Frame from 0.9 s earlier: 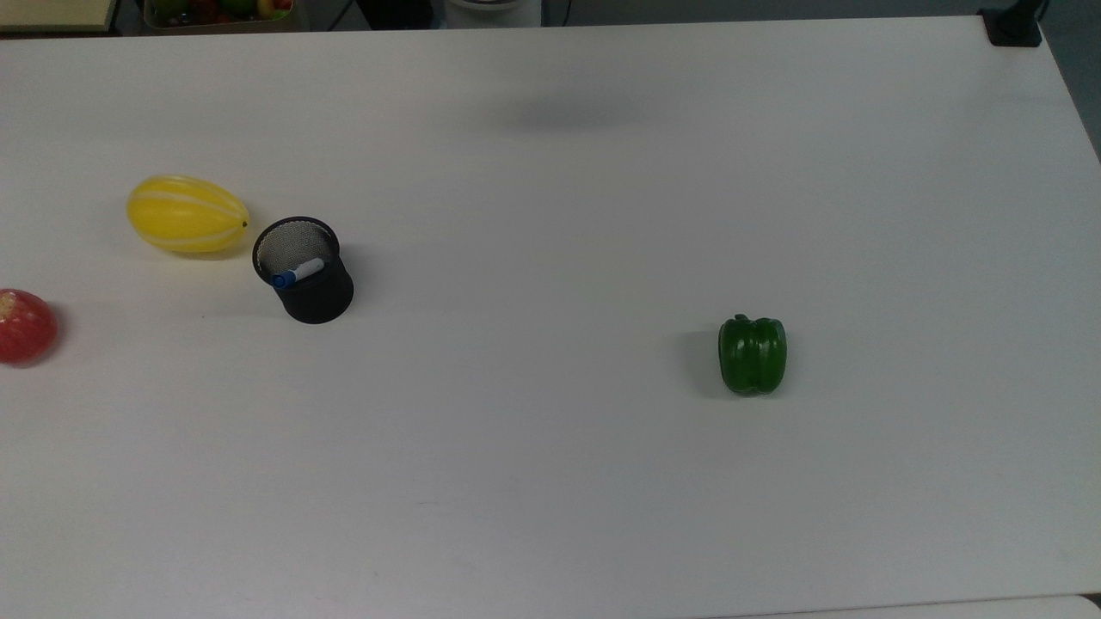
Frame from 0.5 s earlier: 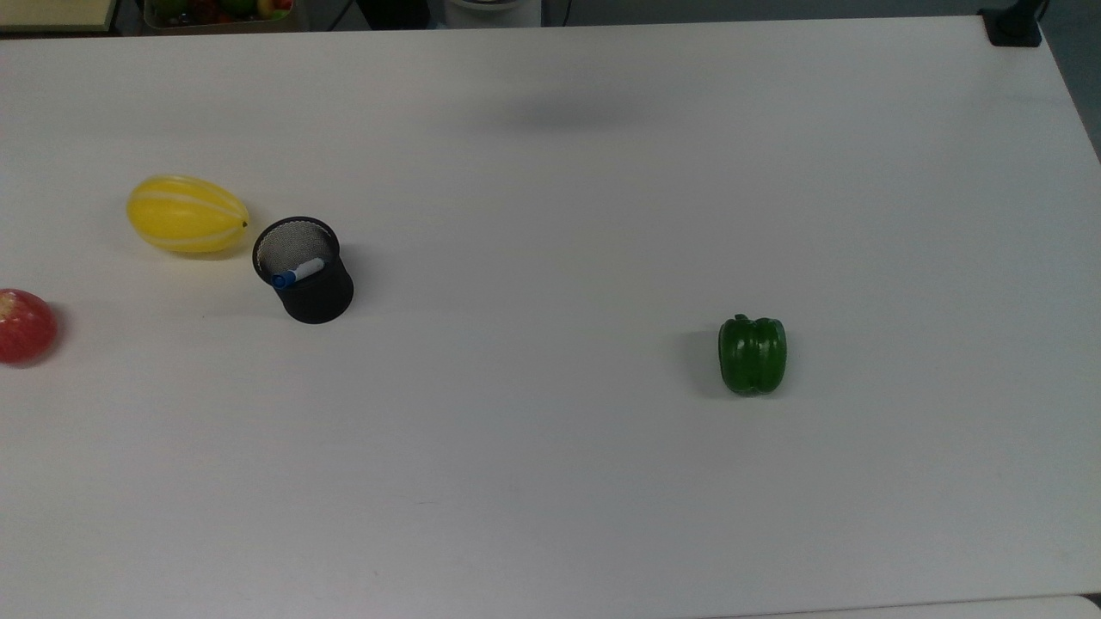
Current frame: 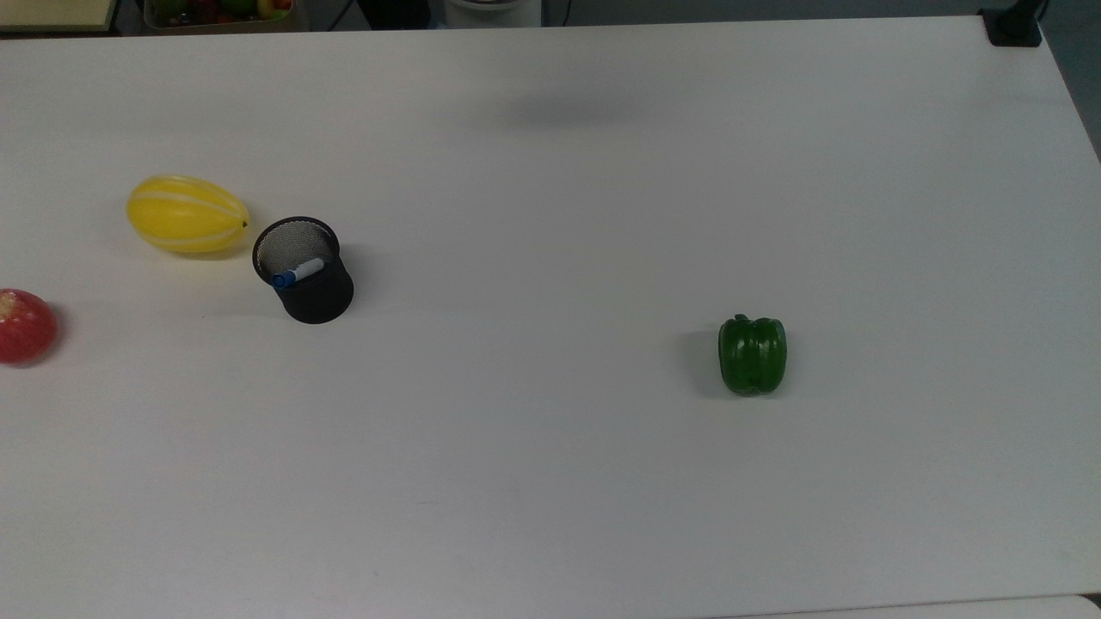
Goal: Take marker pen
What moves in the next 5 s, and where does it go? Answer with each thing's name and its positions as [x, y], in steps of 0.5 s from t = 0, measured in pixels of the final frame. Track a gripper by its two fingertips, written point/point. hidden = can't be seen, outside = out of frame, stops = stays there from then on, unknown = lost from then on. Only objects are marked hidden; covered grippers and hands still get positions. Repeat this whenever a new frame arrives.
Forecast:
blue and white marker pen: [303, 272] [303, 272] [303, 272] [303, 272] [303, 272] [303, 272] [303, 272] [303, 272] [302, 273] [297, 268] [280, 246]
gripper: outside outside [260, 43]/[357, 52] [243, 147]/[337, 158] [233, 220]/[321, 233] [223, 241]/[308, 255] [238, 266]/[303, 276] [256, 285]/[297, 291] [271, 288]/[288, 291] [270, 288]/[287, 290] [248, 259]/[267, 262]

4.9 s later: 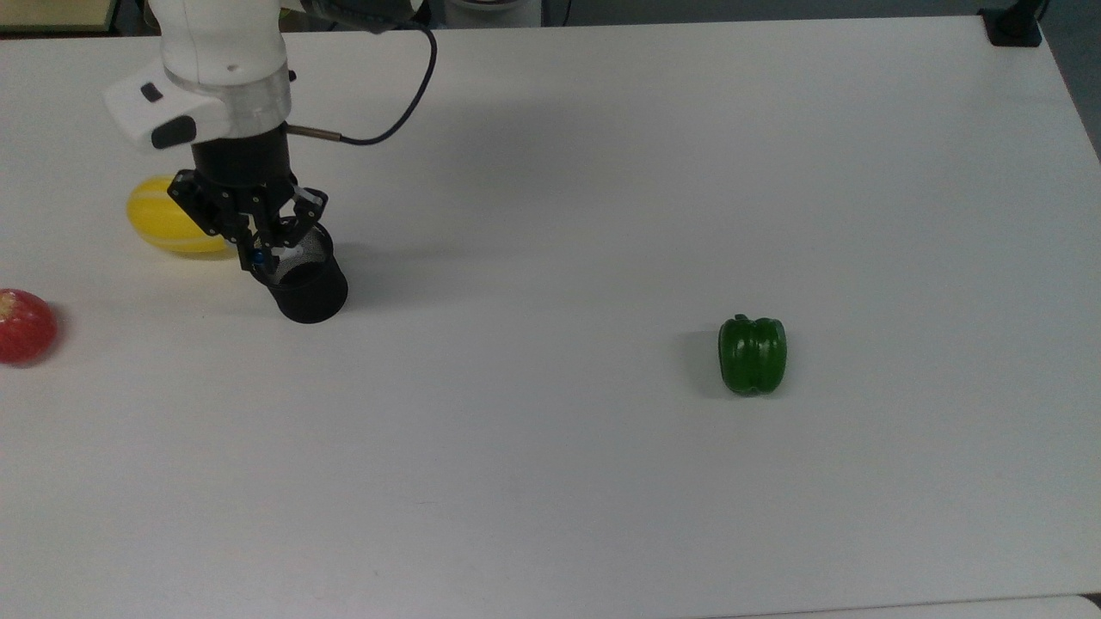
blue and white marker pen: [284, 253] [252, 192] [379, 196] [494, 160] [560, 153] [559, 191] [557, 226] [556, 242] stops
gripper: [253, 266]/[271, 268] [218, 191]/[239, 194] [348, 199]/[368, 202] [516, 171]/[535, 171] [551, 169]/[569, 169] [553, 222]/[569, 222] [556, 246]/[574, 245] [534, 244]/[597, 242] [528, 237]/[607, 235] [463, 116]/[553, 114] [378, 10]/[475, 7]

